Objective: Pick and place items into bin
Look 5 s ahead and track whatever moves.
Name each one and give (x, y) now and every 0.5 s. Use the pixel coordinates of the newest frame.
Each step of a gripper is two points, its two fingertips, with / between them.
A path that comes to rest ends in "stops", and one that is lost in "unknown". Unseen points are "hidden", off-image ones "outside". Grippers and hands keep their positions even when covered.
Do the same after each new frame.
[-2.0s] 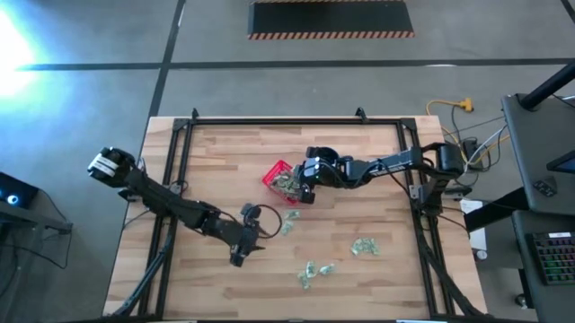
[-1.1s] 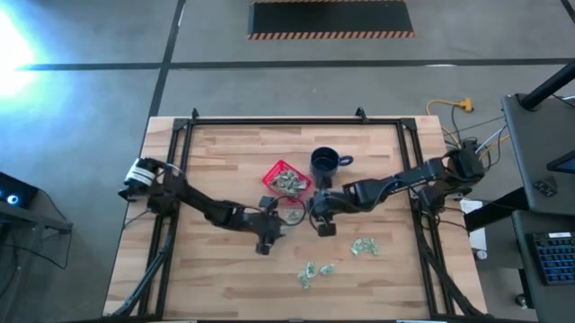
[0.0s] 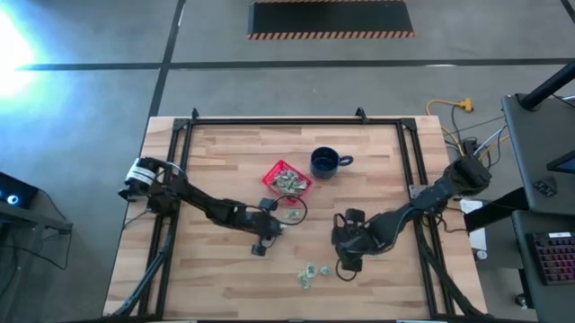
green wrapped candy: (283, 229) (285, 210) (287, 192) (288, 180) stops
green wrapped candy: hidden hidden hidden hidden hidden (344, 238) (336, 222) (312, 195) (298, 177) (293, 177) (291, 180)
robot's left gripper: (282, 232)/(282, 232) (280, 208)/(280, 208) (280, 174)/(280, 175) (279, 169)/(282, 180) (280, 179)/(283, 191) (278, 190)/(279, 203) (274, 210)/(273, 223) (267, 217)/(267, 230) (267, 220)/(266, 232) (277, 218)/(276, 231) (282, 211)/(284, 223)
robot's right gripper: (342, 244)/(342, 238) (349, 256)/(350, 251) (353, 261)/(354, 257) (356, 256)/(358, 247) (356, 247)/(357, 242) (353, 244)/(353, 244) (336, 224)/(336, 224) (312, 192)/(312, 192) (297, 177)/(297, 177) (295, 179)/(296, 175) (294, 191)/(294, 183)

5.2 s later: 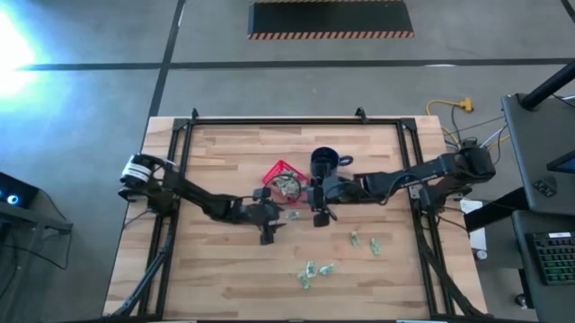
green wrapped candy: (292, 215) (292, 215) (291, 217) (285, 218) (285, 193) (285, 182) stops
green wrapped candy: (355, 239) (355, 239) (355, 239) (355, 239) hidden hidden hidden hidden hidden (353, 238) (336, 222)
robot's left gripper: (284, 211)/(286, 223) (288, 212)/(290, 222) (288, 219)/(288, 221) (277, 223)/(277, 223) (274, 184)/(274, 184) (271, 174)/(272, 177) (271, 172)/(273, 180) (271, 172)/(272, 180) (270, 173)/(271, 181) (269, 172)/(271, 181) (262, 181)/(263, 190)
robot's right gripper: (299, 199)/(299, 190) (308, 207)/(307, 199) (311, 208)/(311, 201) (322, 213)/(322, 206) (331, 230)/(331, 223) (341, 244)/(342, 237) (347, 243)/(350, 234) (348, 241)/(351, 233) (358, 241)/(359, 232) (358, 237)/(359, 235) (341, 224)/(341, 223)

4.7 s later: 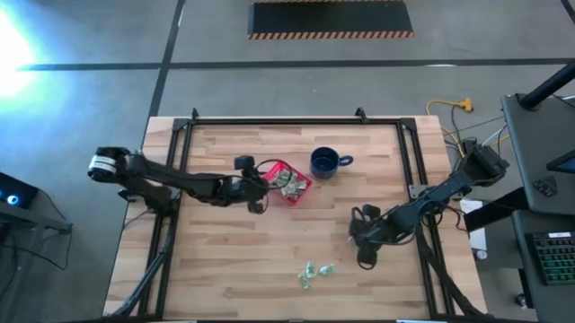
green wrapped candy: (353, 238) (325, 211) (302, 189) (291, 186) stops
green wrapped candy: (304, 281) (304, 281) (304, 281) (304, 281) (304, 281) (304, 281) (304, 281) (304, 280) (303, 273) (296, 240) (287, 191)
robot's left gripper: (266, 173)/(268, 181) (265, 203)/(264, 212) (273, 243)/(269, 252) (272, 250)/(268, 259) (278, 245)/(274, 254) (293, 263)/(287, 271) (305, 274)/(299, 281) (306, 275)/(301, 280) (302, 274)/(302, 274) (293, 240)/(293, 240) (283, 188)/(283, 188)
robot's right gripper: (356, 238)/(356, 237) (329, 208)/(329, 208) (307, 185)/(307, 185) (299, 181)/(299, 180) (302, 189)/(302, 183) (334, 211)/(335, 204) (348, 222)/(349, 217) (352, 228)/(352, 223) (351, 227)/(352, 223) stops

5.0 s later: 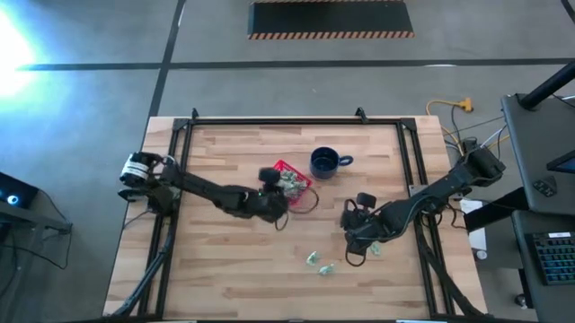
green wrapped candy: (375, 247) (375, 247) hidden hidden hidden hidden hidden hidden hidden (305, 184) (295, 179)
robot's left gripper: (283, 188)/(283, 188) (281, 182)/(281, 187) (273, 177)/(274, 186) (264, 177)/(265, 186) (263, 176)/(265, 185) (264, 176)/(266, 185) (264, 176)/(266, 185) (264, 176)/(266, 185) (264, 178)/(266, 187) (265, 196)/(265, 206) (263, 214)/(262, 225)
robot's right gripper: (348, 224)/(349, 221) (348, 228)/(349, 223) (368, 239)/(372, 233) (369, 247)/(375, 243) (370, 248)/(374, 245) (373, 244)/(377, 241) (373, 244)/(376, 241) (363, 244)/(363, 244) (327, 213)/(327, 213) (309, 183)/(309, 183) (299, 177)/(299, 177)

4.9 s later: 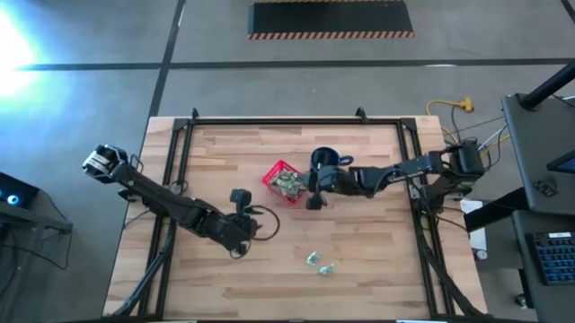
green wrapped candy: (312, 258) (312, 258) (312, 258) (312, 258) (312, 258) (312, 258) (310, 251) (302, 221) (294, 195) (293, 187) (291, 186)
robot's left gripper: (263, 212)/(262, 222) (265, 216)/(264, 226) (287, 242)/(283, 252) (307, 251)/(302, 260) (314, 260)/(308, 268) (315, 256)/(309, 264) (312, 259)/(312, 259) (303, 225)/(303, 225) (285, 182)/(285, 182) (280, 175)/(280, 180) (278, 177)/(278, 188)
robot's right gripper: (299, 178)/(299, 178) (300, 179)/(301, 175) (315, 205)/(314, 198) (331, 234)/(331, 227) (340, 248)/(340, 243) (340, 249)/(340, 244) (340, 247)/(340, 243) (334, 251)/(334, 246) (329, 254)/(329, 249) (329, 264)/(329, 253) (331, 267)/(331, 256)

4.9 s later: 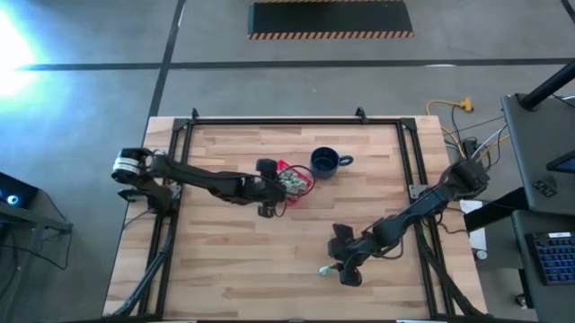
green wrapped candy: (326, 269) (326, 269) (325, 268) (324, 266) (315, 256) (306, 214) (295, 195) (287, 185) (286, 183) stops
robot's left gripper: (281, 178)/(280, 189) (271, 174)/(272, 186) (264, 172)/(266, 183) (264, 172)/(266, 184) (263, 171)/(265, 183) (263, 172)/(265, 183) (264, 172)/(266, 183) stops
robot's right gripper: (331, 267)/(330, 256) (331, 268)/(331, 257) (332, 268)/(332, 262) (330, 261)/(330, 261) (320, 252)/(320, 252) (311, 211)/(311, 211) (303, 182)/(303, 182) (297, 178)/(297, 178) (296, 178)/(296, 178) (293, 179)/(295, 175) (292, 180)/(294, 171)

